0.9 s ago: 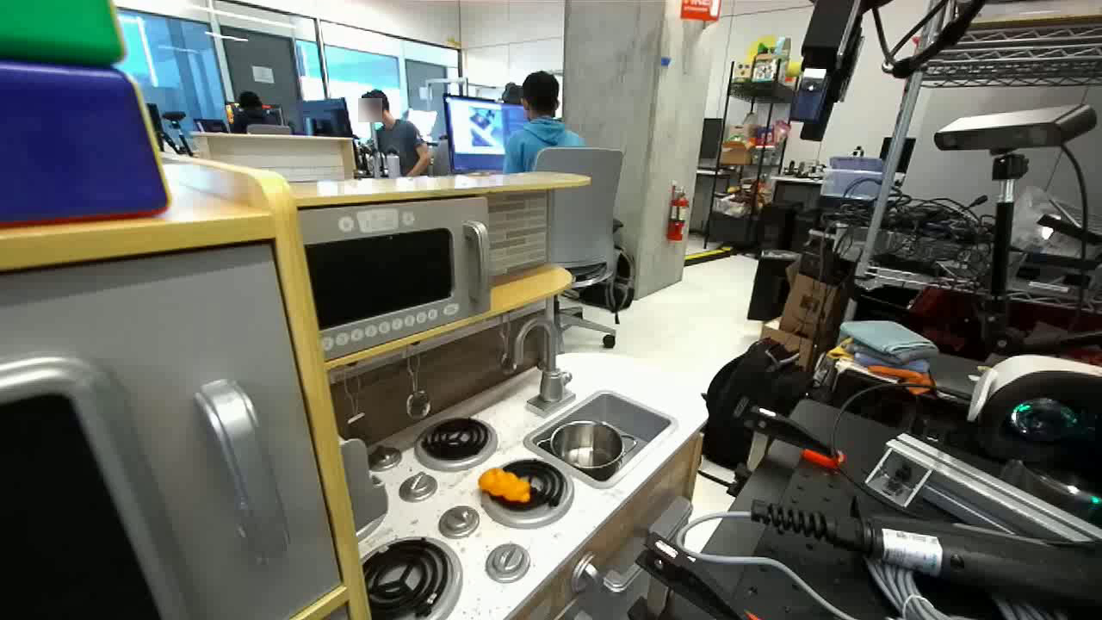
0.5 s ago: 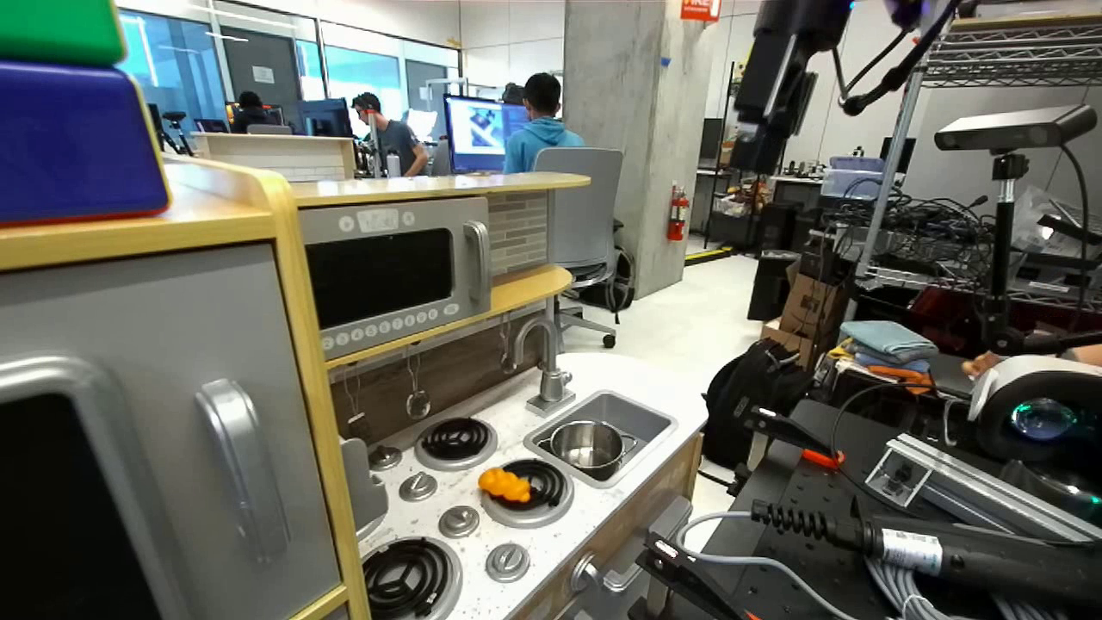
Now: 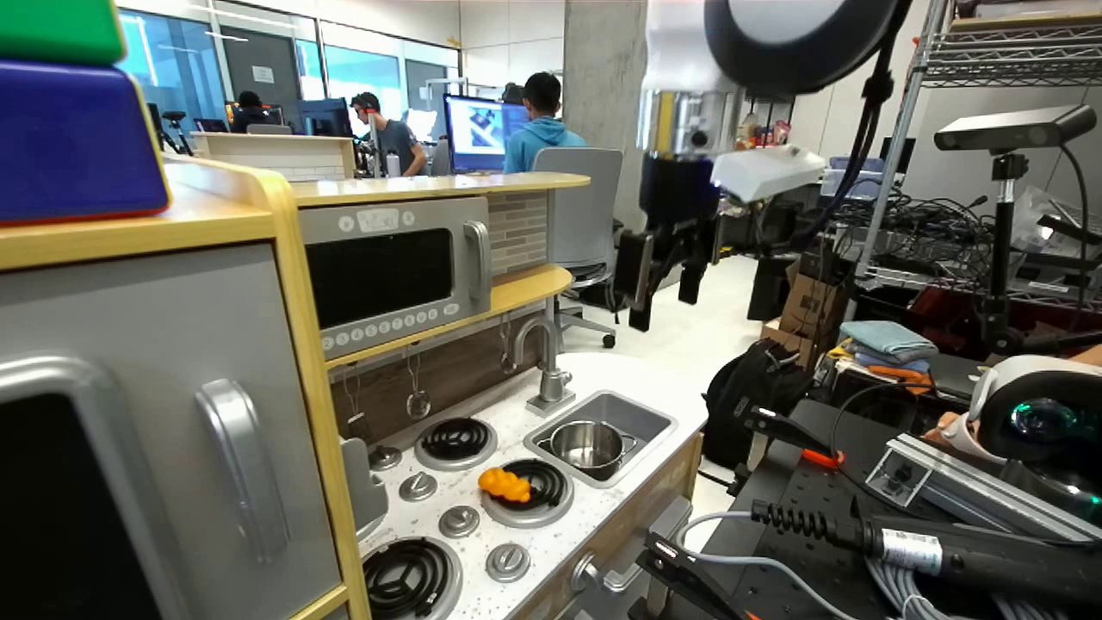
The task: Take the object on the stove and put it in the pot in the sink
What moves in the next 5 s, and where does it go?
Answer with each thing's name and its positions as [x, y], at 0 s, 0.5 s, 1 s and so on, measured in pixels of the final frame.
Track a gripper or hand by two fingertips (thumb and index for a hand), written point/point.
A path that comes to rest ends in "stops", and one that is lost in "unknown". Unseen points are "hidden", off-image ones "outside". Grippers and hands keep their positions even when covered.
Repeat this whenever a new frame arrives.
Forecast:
human hand: [947, 419]/[930, 436] [1015, 290]/[1002, 310] outside [1062, 294]/[1043, 308] outside outside outside [1035, 251]/[1018, 267] [1036, 261]/[1017, 277] [1037, 271]/[1016, 287] [1038, 279]/[1016, 294]
gripper: [686, 301]/[642, 326] [625, 387]/[575, 424] [612, 392]/[562, 427] [561, 404]/[510, 430] [551, 410]/[501, 437] [522, 404]/[487, 441] [510, 410]/[478, 445] [527, 425]/[493, 468] [529, 454]/[489, 500] [532, 473]/[494, 515] [520, 493]/[500, 514]

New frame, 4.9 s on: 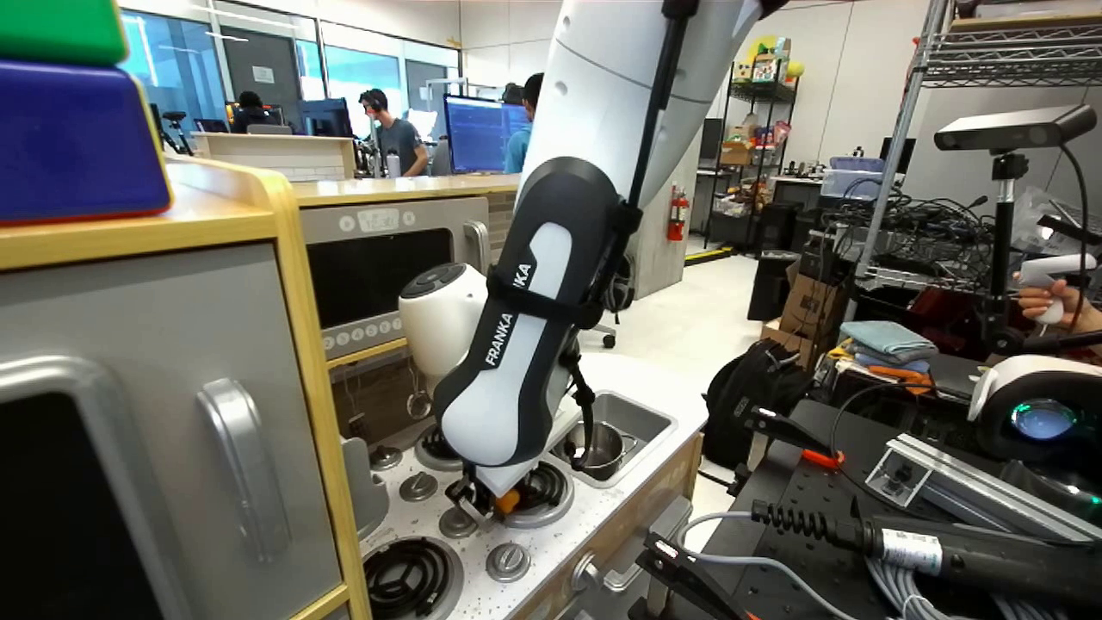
orange toy food: [503, 494] [505, 490] [508, 485] [527, 463] [583, 409] [639, 370] hidden hidden [592, 458] stops
human hand: [1038, 279]/[1016, 294] outside outside outside outside [1065, 287]/[1045, 303] [1063, 294]/[1042, 309] [1061, 300]/[1040, 315] outside outside outside
gripper: [523, 492]/[500, 516] [514, 498]/[506, 506] [512, 501]/[508, 503] [511, 501]/[507, 503] [597, 413]/[593, 414] [639, 400]/[636, 401] [599, 451]/[596, 452] [593, 453]/[581, 457] [608, 436]/[572, 448] [609, 416]/[560, 428] [626, 387]/[574, 396]

